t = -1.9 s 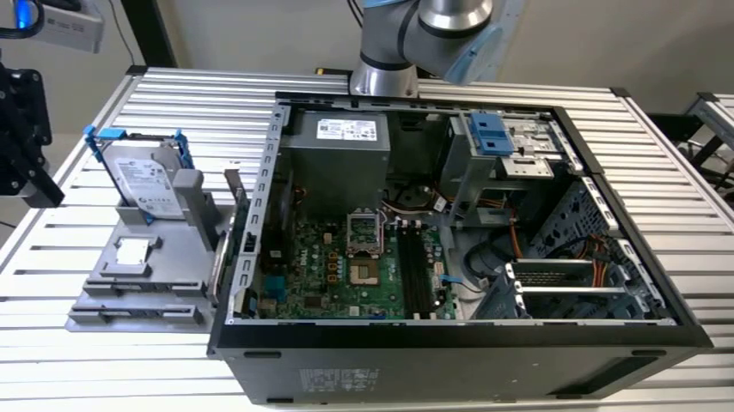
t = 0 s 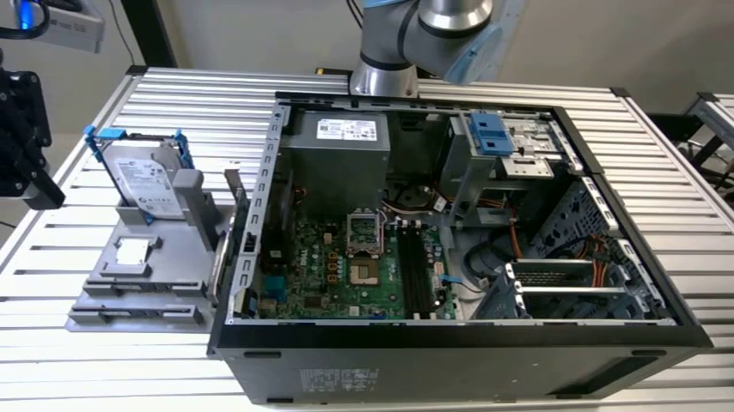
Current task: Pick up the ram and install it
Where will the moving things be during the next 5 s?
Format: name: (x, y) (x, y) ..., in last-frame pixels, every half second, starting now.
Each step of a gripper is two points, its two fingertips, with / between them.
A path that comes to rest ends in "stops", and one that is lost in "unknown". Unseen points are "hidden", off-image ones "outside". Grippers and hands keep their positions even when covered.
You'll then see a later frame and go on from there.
gripper: (51, 201)/(51, 201) (51, 201)/(51, 201) (57, 170)/(31, 223) (60, 156)/(22, 233) (60, 156)/(22, 233) (64, 158)/(22, 236) (66, 160)/(24, 238) (66, 161)/(24, 238) (67, 162)/(25, 239) (69, 165)/(28, 242) (72, 169)/(31, 245)

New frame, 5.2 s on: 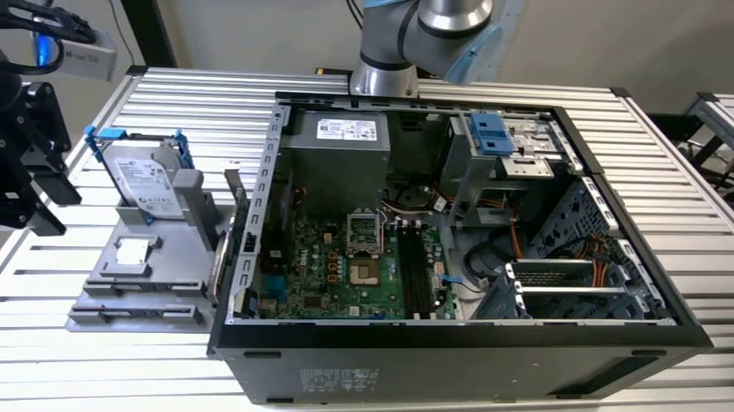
gripper: (72, 170)/(32, 247) (74, 172)/(35, 249) (76, 175)/(36, 251) (77, 177)/(38, 253) (78, 178)/(40, 255) (80, 180)/(42, 256) (81, 182)/(43, 258) stops

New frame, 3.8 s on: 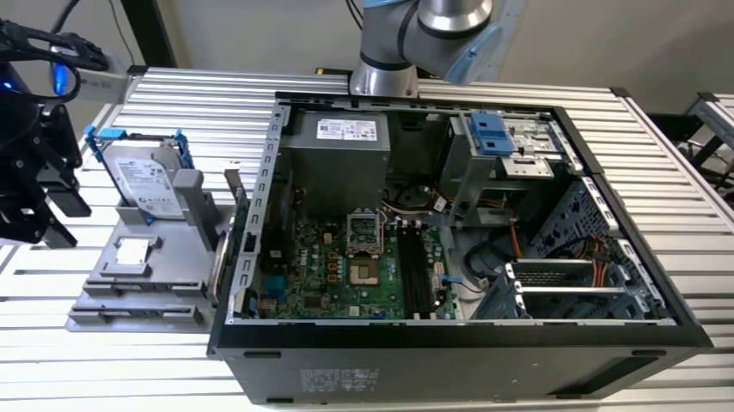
gripper: (82, 184)/(45, 260) (83, 185)/(46, 260) (84, 186)/(47, 261) (86, 188)/(49, 263) (90, 194)/(54, 268) (95, 200)/(59, 274) (99, 205)/(64, 279) (104, 211)/(69, 284) (107, 217)/(73, 289) (110, 224)/(77, 297) (114, 229)/(81, 302)

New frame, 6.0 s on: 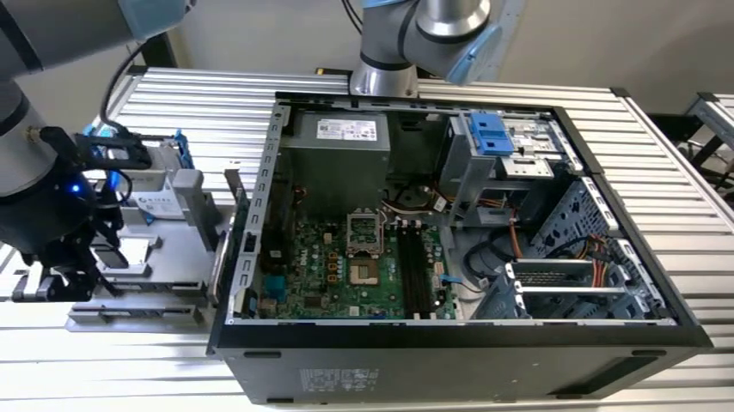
gripper: (120, 240)/(90, 312) (122, 246)/(92, 318) (124, 252)/(95, 324) (127, 256)/(98, 327) (131, 260)/(103, 331) (132, 263)/(105, 333) (130, 265)/(102, 335) (132, 269)/(105, 338) (134, 271)/(107, 340) (134, 272)/(108, 341) (126, 309)/(126, 309)

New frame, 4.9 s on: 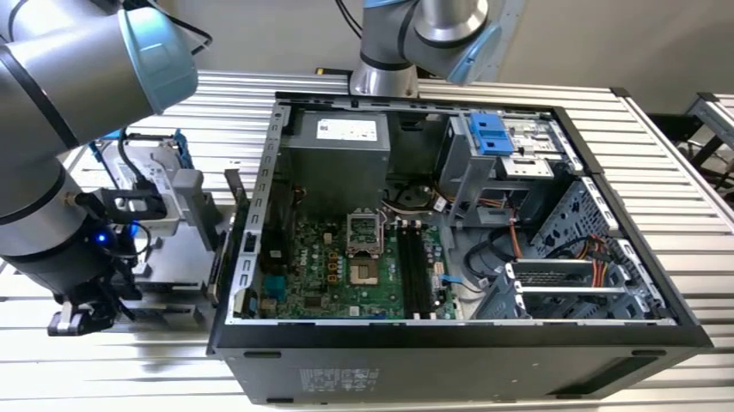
RAM stick: (134, 311) (134, 311) (135, 310) (135, 309) (132, 306) (127, 300) (120, 292) (113, 284) (106, 276) (97, 265) (86, 252)
gripper: (129, 297)/(120, 319) (126, 309)/(126, 309) (126, 309)/(126, 309) (126, 309)/(126, 309) (126, 309)/(126, 309) (119, 300)/(119, 300) (111, 291)/(111, 291) (102, 281)/(102, 281) (96, 273)/(96, 273) (88, 263)/(88, 263) (77, 251)/(77, 251)

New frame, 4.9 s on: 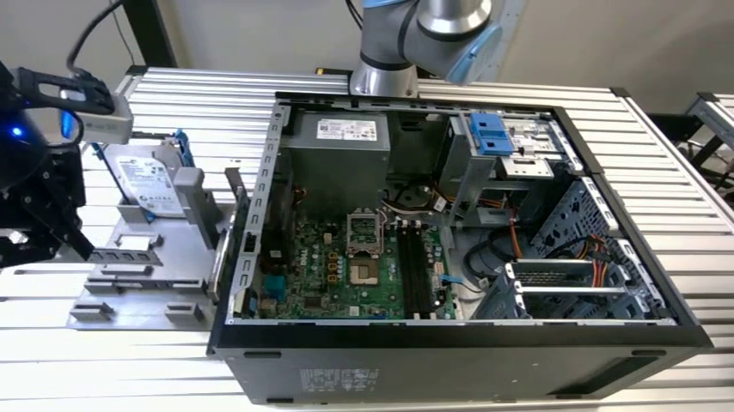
RAM stick: (88, 254) (78, 242) (64, 228) (50, 212) (35, 195) (22, 174) (10, 153) (0, 136) (2, 136) (8, 136) (30, 137)
gripper: (79, 253)/(79, 253) (68, 239)/(68, 239) (55, 224)/(55, 224) (41, 208)/(41, 208) (25, 189)/(25, 189) (8, 169)/(8, 169) outside outside outside outside (20, 129)/(20, 129)

